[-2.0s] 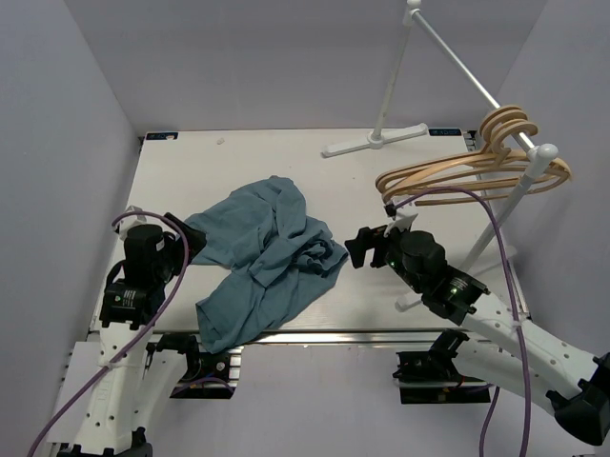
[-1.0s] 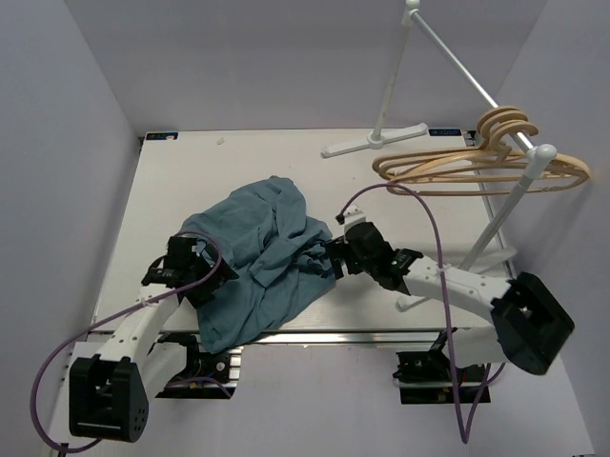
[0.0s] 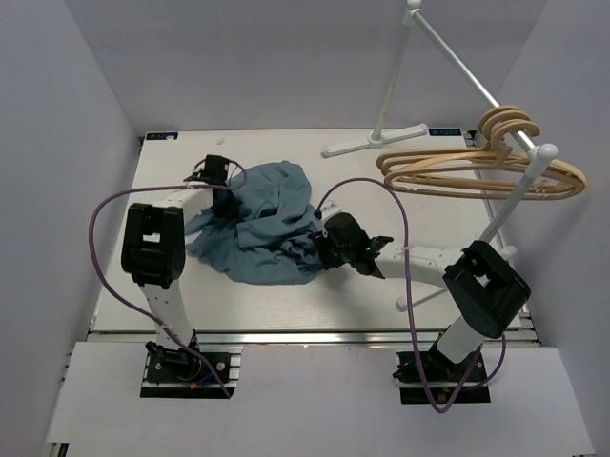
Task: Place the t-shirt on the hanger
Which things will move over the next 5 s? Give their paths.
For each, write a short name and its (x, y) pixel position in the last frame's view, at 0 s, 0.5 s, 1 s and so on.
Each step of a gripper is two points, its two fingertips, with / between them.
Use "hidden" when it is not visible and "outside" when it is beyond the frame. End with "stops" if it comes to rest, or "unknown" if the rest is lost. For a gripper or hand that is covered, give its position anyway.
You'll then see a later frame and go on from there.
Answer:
blue t-shirt: (259, 229) (261, 227) (262, 227) (270, 228) (282, 230) (280, 230) (278, 230) (279, 232) (280, 235) stops
robot's left gripper: (234, 215)/(234, 215) (197, 236)/(220, 216) (209, 268)/(222, 254) (220, 252)/(220, 252) (201, 253)/(201, 253) (197, 256)/(197, 256) (197, 261)/(197, 261) (194, 255)/(194, 255) (176, 229)/(176, 229) (173, 268)/(192, 243) (212, 238)/(235, 219)
robot's right gripper: (320, 257)/(333, 250) (274, 233)/(294, 212) (276, 223)/(277, 222) (341, 195)/(341, 195) (381, 248)/(399, 249) (335, 265)/(364, 256) (317, 275)/(344, 271) (334, 255)/(334, 255) (369, 240)/(369, 240) (353, 273)/(382, 271) (304, 273)/(329, 262)

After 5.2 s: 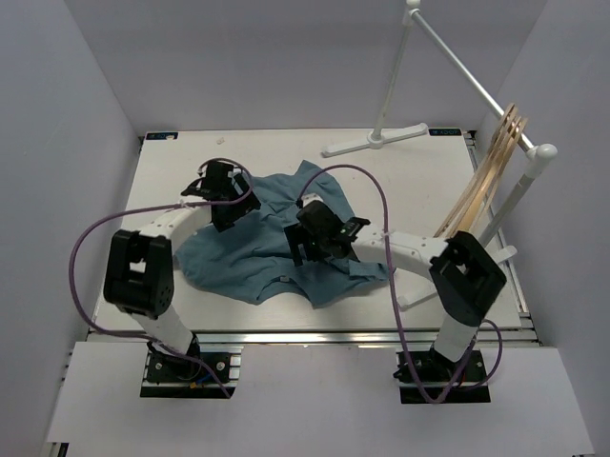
blue t-shirt: (278, 240) (283, 231) (287, 212) (285, 202) stops
wooden hanger: (490, 181) (491, 178) (492, 179) (494, 179) (495, 180) (494, 179) (495, 178) (495, 178) (491, 182) (484, 185) (481, 190)
robot's left gripper: (233, 223)/(256, 207) (245, 202)/(268, 189) (246, 172)/(270, 164) (221, 161)/(248, 151) (213, 193)/(241, 182) (217, 187)/(246, 179) (222, 187)/(250, 180) (224, 189)/(251, 183) (225, 191)/(253, 185) stops
robot's right gripper: (295, 258)/(321, 249) (303, 225)/(328, 221) (299, 184)/(322, 177) (274, 201)/(298, 183) (326, 187)/(360, 178) (400, 190)/(438, 197) (449, 176)/(483, 192) (462, 183)/(482, 193) (468, 185)/(477, 190) (476, 183)/(477, 184) (480, 178)/(481, 179)

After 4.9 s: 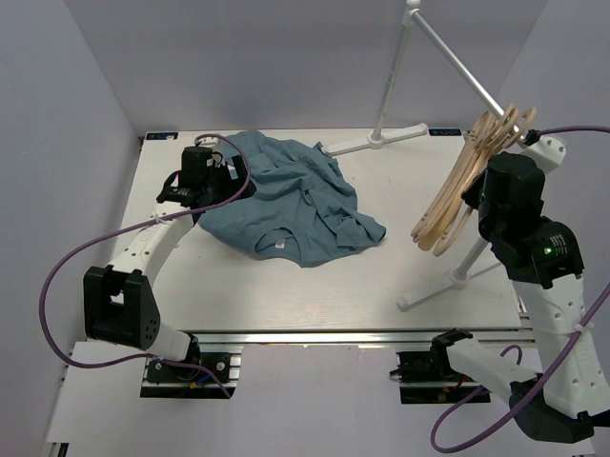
wooden hanger: (480, 187) (480, 202) (473, 229) (446, 268) (410, 292) (384, 285) (359, 250) (349, 221) (348, 228) (337, 248) (324, 249)
robot's left gripper: (227, 194)/(255, 188) (228, 195)/(255, 189) (230, 197)/(257, 191) (231, 197)/(258, 191) (233, 198)/(259, 192) (234, 200)/(260, 194) (236, 235)/(262, 226) (238, 245)/(265, 242) (242, 243)/(248, 243) (243, 240)/(243, 240) (241, 235)/(241, 235)
robot's right gripper: (478, 178)/(479, 179) (482, 187)/(483, 187) (475, 215)/(476, 216) (459, 261)/(460, 262) (413, 283)/(415, 283) (395, 279)/(396, 278) (360, 253)/(361, 253) (359, 206)/(361, 205) (352, 222)/(353, 221) (342, 247)/(342, 246) (332, 245)/(332, 244)

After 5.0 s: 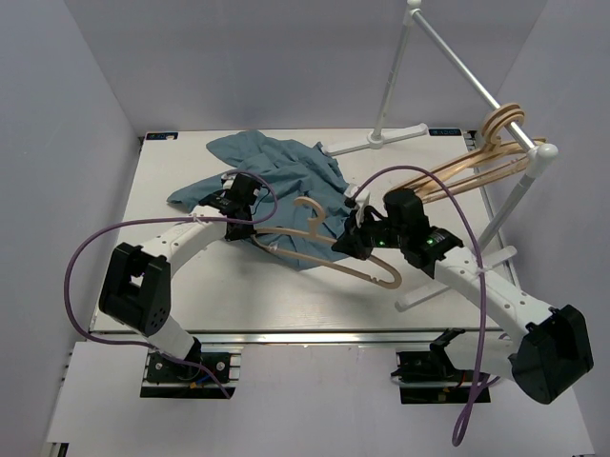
wooden hanger: (323, 249) (319, 246) (311, 239) (305, 238) (303, 232) (300, 225) (295, 223) (292, 223) (293, 215) (295, 216) (301, 211)
robot's left gripper: (241, 235)/(241, 235) (241, 234)/(241, 234) (241, 221)/(241, 221) (238, 219)/(238, 219) (246, 204)/(246, 204) (248, 203)/(248, 203) (258, 204)/(258, 204) (254, 202)/(282, 202) (254, 170)/(284, 174) (246, 147)/(278, 162) (229, 128)/(248, 162)
robot's right gripper: (331, 246)/(332, 245) (328, 244)/(328, 243) (319, 243)/(320, 242) (318, 244)/(318, 242) (310, 234)/(311, 232) (309, 230)/(309, 228) (301, 225)/(301, 223) (294, 227)/(294, 226) (294, 214)/(295, 213) (299, 216)/(299, 215) (309, 209)/(310, 208)

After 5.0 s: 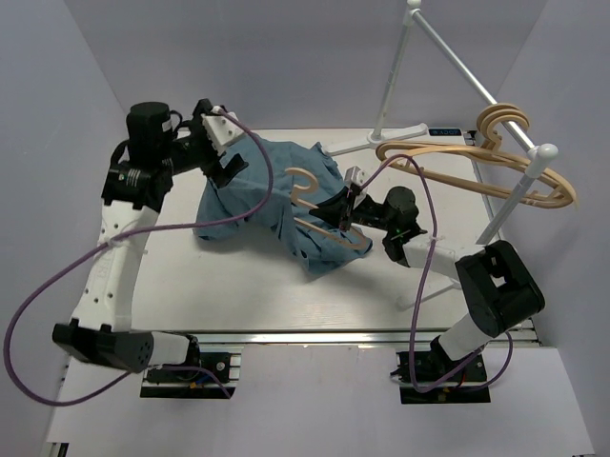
blue t-shirt: (280, 198) (280, 200) (278, 199) (277, 200) (275, 200) (271, 200) (269, 200) (267, 200) (264, 201) stops
wooden hanger: (301, 211) (295, 209) (289, 210) (286, 207) (277, 193) (270, 186) (269, 187) (266, 188) (257, 187) (248, 188) (247, 195)
robot's left gripper: (229, 128)/(248, 162) (256, 186)/(257, 214) (259, 197)/(259, 209) (261, 207)/(261, 210) (251, 202)/(252, 205) (242, 192)/(244, 195) (244, 197)/(246, 200) (242, 198)/(243, 201) (229, 200)/(231, 203) (219, 206)/(220, 208) (217, 219)/(219, 222)
robot's right gripper: (309, 209)/(310, 208) (307, 205)/(307, 204) (298, 208)/(298, 207) (296, 210)/(296, 209) (302, 183)/(322, 163) (286, 225)/(310, 220) (282, 237)/(306, 237) (297, 244)/(297, 244) (328, 203)/(328, 203) (317, 177)/(317, 177) (323, 165)/(323, 165)

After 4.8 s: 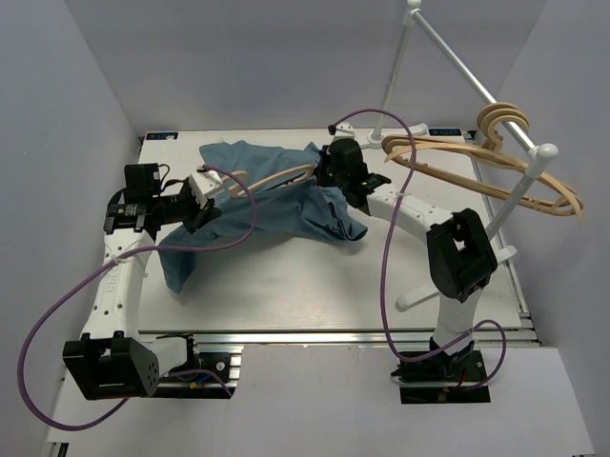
blue t-shirt: (260, 201) (261, 205) (260, 207) (259, 209) (260, 209) (260, 209) (260, 210) (268, 206) (279, 201) (293, 173) (315, 138)
wooden hanger: (248, 192) (247, 201) (248, 206) (250, 209) (251, 211) (253, 211) (256, 213) (270, 201) (288, 177) (314, 115) (356, 48)
robot's left gripper: (218, 210)/(220, 212) (216, 222)/(217, 224) (218, 224)/(220, 227) (220, 225)/(221, 228) (223, 227)/(224, 229) (226, 223)/(227, 226) (224, 223)/(225, 226) (220, 227)/(222, 231) (184, 198)/(204, 219) (171, 96)/(198, 101) (213, 138)/(233, 130)
robot's right gripper: (318, 170)/(318, 170) (314, 168)/(314, 168) (269, 184)/(269, 184) (268, 207)/(276, 192) (275, 202)/(275, 183) (259, 220)/(255, 205) (255, 216)/(255, 215) (283, 210)/(283, 209) (306, 186)/(306, 186) (309, 123)/(310, 123) (357, 87)/(358, 87)

